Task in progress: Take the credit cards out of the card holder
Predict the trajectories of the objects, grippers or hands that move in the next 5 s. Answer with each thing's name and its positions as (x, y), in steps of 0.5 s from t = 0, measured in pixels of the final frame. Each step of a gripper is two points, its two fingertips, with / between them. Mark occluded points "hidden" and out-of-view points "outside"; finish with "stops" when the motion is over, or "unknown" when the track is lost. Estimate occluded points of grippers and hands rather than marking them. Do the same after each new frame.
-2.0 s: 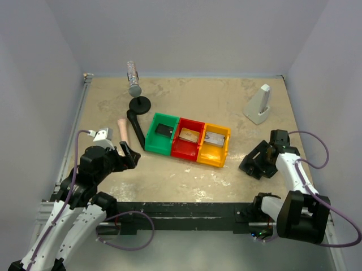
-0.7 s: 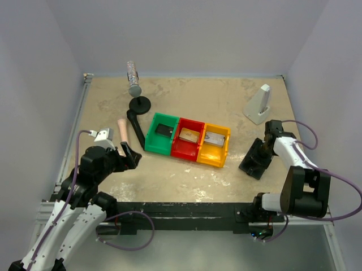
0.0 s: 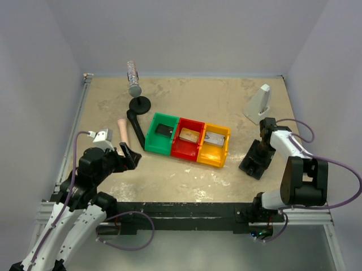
robot's right gripper: (247, 166)/(256, 171) (249, 167)/(256, 170) (252, 169)/(254, 169) (248, 157)/(262, 165) (253, 155)/(266, 169) (253, 155)/(262, 169) (247, 161)/(257, 170) (246, 165)/(259, 169) (251, 152)/(266, 161) (254, 152)/(261, 170) (252, 159)/(256, 175)

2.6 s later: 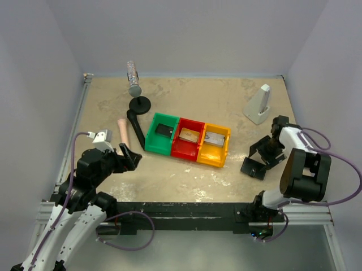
robot's left gripper: (125, 158)/(141, 156) (125, 158)/(141, 156) (125, 158)/(141, 156) (126, 158)/(141, 156) (126, 158)/(141, 156) (127, 157)/(142, 156) (128, 158)/(143, 157) (128, 158)/(143, 157) (130, 159)/(145, 159) (133, 159)/(147, 160) (157, 168)/(168, 173)
robot's right gripper: (251, 157)/(260, 169) (246, 162)/(258, 170) (246, 165)/(260, 170) (253, 150)/(268, 162) (253, 154)/(259, 172) (251, 161)/(254, 176) (249, 170)/(251, 176) (245, 170)/(249, 181) (244, 171)/(246, 182) (250, 157)/(258, 171) (270, 157)/(280, 171)

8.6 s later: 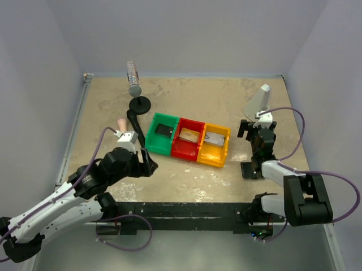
robot's left gripper: (143, 165)/(157, 165) (139, 171)/(153, 168) (141, 169)/(155, 167) (138, 167)/(153, 165) (136, 170)/(150, 168) (143, 170)/(156, 168) (145, 169)/(158, 168) (143, 170)/(156, 170) (142, 172)/(155, 171) (140, 170)/(153, 170) (137, 171)/(151, 170)
robot's right gripper: (242, 124)/(261, 125) (239, 123)/(258, 120) (248, 147)/(262, 142) (255, 159)/(268, 159) (258, 164)/(270, 165) (255, 167)/(268, 168) (252, 174)/(266, 172) (246, 177)/(260, 171) (241, 172)/(255, 165) (241, 139)/(260, 137) (244, 126)/(261, 127)

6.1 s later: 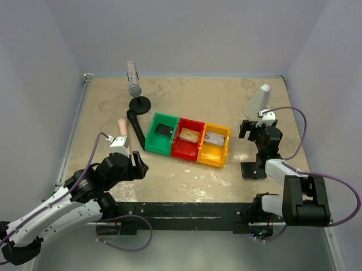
robot's left gripper: (134, 168)/(148, 167) (123, 162)/(138, 162) (158, 167)/(171, 170) (199, 174)/(210, 179) (235, 172)/(243, 175) (245, 171)/(251, 172) (242, 166)/(249, 166) (244, 167)/(251, 166) (239, 172)/(247, 172) (241, 172)/(249, 171) (242, 172)/(250, 171)
robot's right gripper: (241, 125)/(260, 124) (241, 125)/(260, 124) (241, 125)/(260, 124) (242, 125)/(260, 124) (262, 116)/(282, 124) (254, 144)/(272, 154) (257, 145)/(274, 155) stops

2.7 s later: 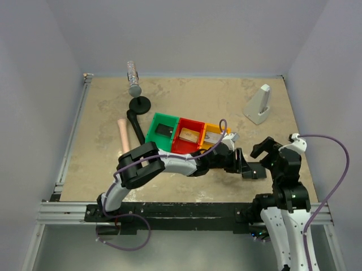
black card holder: (253, 171) (253, 171) (253, 171) (253, 171) (253, 171) (254, 171) (255, 171) (254, 172) (241, 176) (223, 182) (209, 185)
green bin: (162, 134) (162, 134) (160, 133) (159, 133) (158, 132) (158, 132) (158, 132) (157, 131) (154, 130) stops
red bin: (188, 139) (187, 139) (186, 139) (185, 139) (184, 139) (183, 139) (183, 139) (183, 139) (180, 138) stops
yellow bin: (214, 145) (213, 145) (212, 145) (211, 145) (210, 146) (209, 146) (209, 146) (209, 146) (205, 147) stops
black microphone: (136, 129) (136, 129) (134, 128) (134, 127) (133, 126) (132, 126) (132, 126) (132, 125) (130, 123) stops
robot's left gripper: (245, 169)/(252, 169) (243, 166)/(250, 165) (241, 167)/(249, 166) (238, 173)/(247, 173) (243, 172)/(251, 171) (243, 171)/(250, 170) (244, 171)/(247, 171) (245, 171)/(245, 171) (232, 175)/(232, 175) (210, 181)/(210, 181) (189, 184)/(198, 183)
robot's right gripper: (255, 145)/(273, 155) (257, 145)/(274, 155) (257, 145)/(274, 155) (257, 146)/(274, 156) (256, 147)/(273, 156) (255, 147)/(273, 156) (255, 147)/(272, 156) (254, 147)/(272, 156) (254, 147)/(271, 156) (251, 149)/(269, 158) (236, 155)/(253, 161)

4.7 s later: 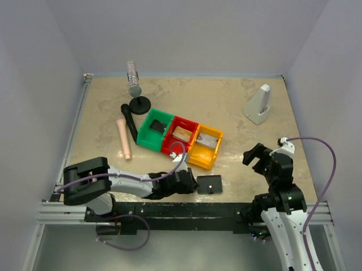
black card holder: (209, 185) (209, 185) (209, 185) (209, 185) (203, 185) (192, 187) (189, 188) (189, 188) (189, 188) (189, 188) (186, 190)
robot's left gripper: (197, 185)/(199, 185) (180, 180)/(189, 179) (156, 178)/(167, 177) (154, 179)/(163, 180) (153, 181)/(161, 182) (151, 182)/(159, 183) (149, 180)/(156, 181) (167, 173)/(175, 176) (178, 176)/(183, 178) (183, 178)/(187, 181) (179, 187)/(182, 189)
robot's right gripper: (245, 153)/(262, 160) (228, 155)/(244, 160) (220, 162)/(237, 166) (214, 182)/(229, 184) (206, 185)/(216, 184) (193, 187)/(201, 183) (204, 174)/(219, 170) (200, 192)/(203, 191) (195, 205)/(195, 205) (198, 198)/(198, 198) (200, 188)/(200, 188)

